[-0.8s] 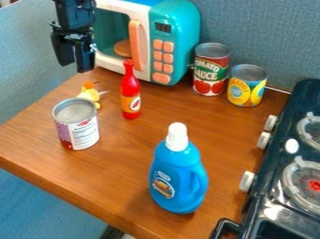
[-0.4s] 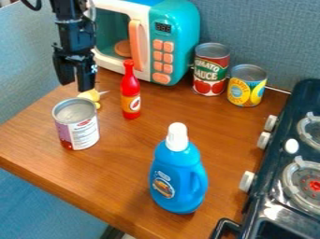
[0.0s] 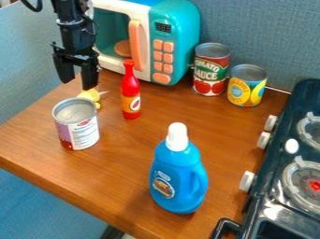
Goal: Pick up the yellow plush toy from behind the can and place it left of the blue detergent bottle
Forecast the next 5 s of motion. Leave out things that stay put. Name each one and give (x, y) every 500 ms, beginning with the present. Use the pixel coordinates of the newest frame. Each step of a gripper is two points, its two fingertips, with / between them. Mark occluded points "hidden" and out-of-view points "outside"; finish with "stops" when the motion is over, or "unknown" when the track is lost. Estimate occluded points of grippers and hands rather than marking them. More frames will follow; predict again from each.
yellow plush duck: (88, 98) (88, 98) (89, 98) (84, 86) (74, 52) (66, 56) (83, 78) (120, 121) (131, 153) (134, 156) (134, 157)
black robot gripper: (68, 81)/(89, 89) (74, 95)/(95, 101) (80, 102)/(99, 108) (77, 88)/(93, 94) (70, 53)/(86, 59) (67, 56)/(83, 64) (84, 77)/(99, 87) (122, 121)/(134, 131) (131, 157)/(143, 167) (123, 148)/(141, 158) (88, 106)/(108, 115)

